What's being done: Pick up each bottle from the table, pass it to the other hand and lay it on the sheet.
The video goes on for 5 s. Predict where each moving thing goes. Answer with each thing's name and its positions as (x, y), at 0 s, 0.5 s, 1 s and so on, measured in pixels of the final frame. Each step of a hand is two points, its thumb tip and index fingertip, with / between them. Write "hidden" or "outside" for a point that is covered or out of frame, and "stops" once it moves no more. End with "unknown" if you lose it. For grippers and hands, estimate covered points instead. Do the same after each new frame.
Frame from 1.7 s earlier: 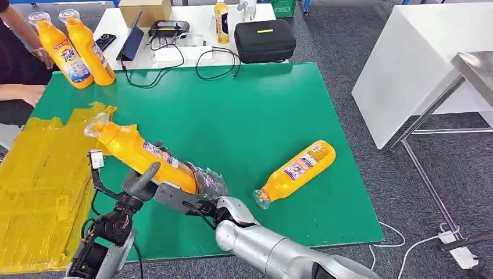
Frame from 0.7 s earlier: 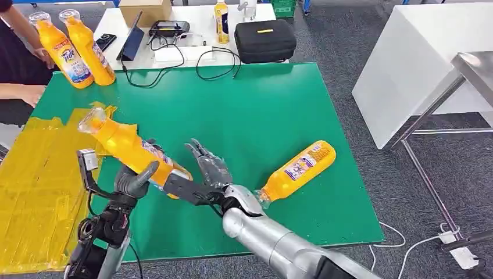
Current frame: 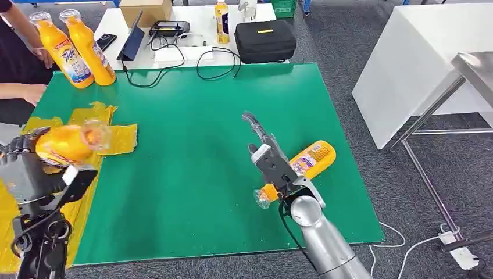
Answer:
orange detergent bottle: (60, 145) (61, 161) (65, 174) (83, 166) (95, 165) (105, 166) (83, 153) (40, 129) (40, 92) (39, 55) (39, 55)
left robot hand: (68, 169)/(49, 129) (76, 178)/(60, 143) (85, 185)/(69, 152) (96, 181)/(70, 145) (76, 181)/(51, 152) (48, 181)/(27, 162) (35, 179)/(26, 156) (32, 174)/(41, 139) (39, 165)/(49, 131) (46, 156)/(58, 122) (49, 160)/(59, 125)
right robot hand: (251, 146)/(245, 113) (256, 144)/(248, 111) (258, 143)/(250, 109) (255, 148)/(246, 113) (259, 166)/(257, 119) (265, 187)/(270, 127) (315, 193)/(318, 128) (394, 190)/(387, 125) (354, 173)/(352, 121) (314, 157)/(316, 117) (307, 160)/(308, 126)
human hand on the left: (47, 88)/(40, 104) (47, 88)/(40, 104) (46, 88)/(39, 105) (46, 88)/(39, 105) (61, 106)/(52, 122) (80, 128)/(69, 143) (67, 129)/(59, 150) (32, 118)/(32, 150) (38, 95)/(42, 118) (43, 72)/(51, 86) (43, 90)/(38, 103)

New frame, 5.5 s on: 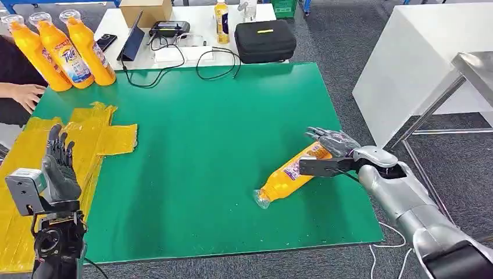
orange detergent bottle: (297, 172) (297, 172) (294, 172) (294, 170) (287, 165) (243, 155) (198, 147) (154, 139) (140, 142) (126, 145) (117, 151)
left robot hand: (46, 158)/(59, 124) (47, 156)/(60, 123) (47, 151)/(60, 119) (47, 148)/(60, 118) (48, 149)/(65, 121) (79, 158)/(92, 132) (117, 161)/(119, 139) (156, 165)/(146, 146) (151, 169)/(139, 147) (147, 173)/(131, 149) (143, 178)/(125, 151)
right robot hand: (305, 160)/(308, 128) (299, 167)/(303, 136) (293, 174)/(295, 143) (292, 175)/(296, 149) (288, 173)/(294, 151) (252, 166)/(257, 142) (213, 162)/(216, 134) (174, 158)/(176, 126) (161, 161)/(164, 130) (148, 163)/(153, 133) (139, 168)/(146, 140)
human hand on the left: (45, 89)/(39, 101) (43, 74)/(48, 83) outside outside outside outside outside outside outside outside outside

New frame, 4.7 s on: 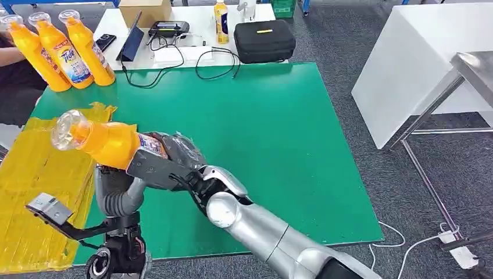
orange detergent bottle: (120, 146) (116, 154) (89, 193) (87, 200) (86, 204) (91, 199) (100, 183) (99, 175) (106, 165) (52, 171) (57, 185)
left robot hand: (145, 174)/(128, 150) (142, 180)/(123, 153) (129, 193)/(96, 152) (129, 198)/(97, 159) (128, 200)/(106, 174) (133, 197)/(109, 170) (138, 180)/(111, 154) (136, 173)/(106, 147) (128, 180)/(101, 139) (76, 183)/(57, 144) (89, 189)/(76, 156)
right robot hand: (143, 164)/(148, 134) (137, 171)/(144, 143) (122, 206)/(127, 170) (120, 211)/(123, 175) (119, 217)/(123, 177) (124, 213)/(126, 175) (136, 206)/(139, 159) (151, 193)/(158, 143) (162, 185)/(167, 137) (190, 184)/(190, 133) (210, 184)/(206, 132)

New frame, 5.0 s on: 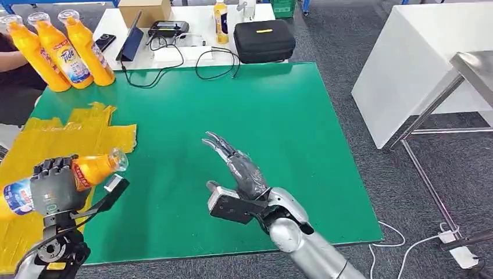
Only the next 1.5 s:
orange detergent bottle: (57, 185) (62, 197) (74, 179) (81, 169)
left robot hand: (89, 189)/(76, 156) (92, 204)/(86, 171) (100, 201)/(85, 165) (104, 200)/(84, 162)

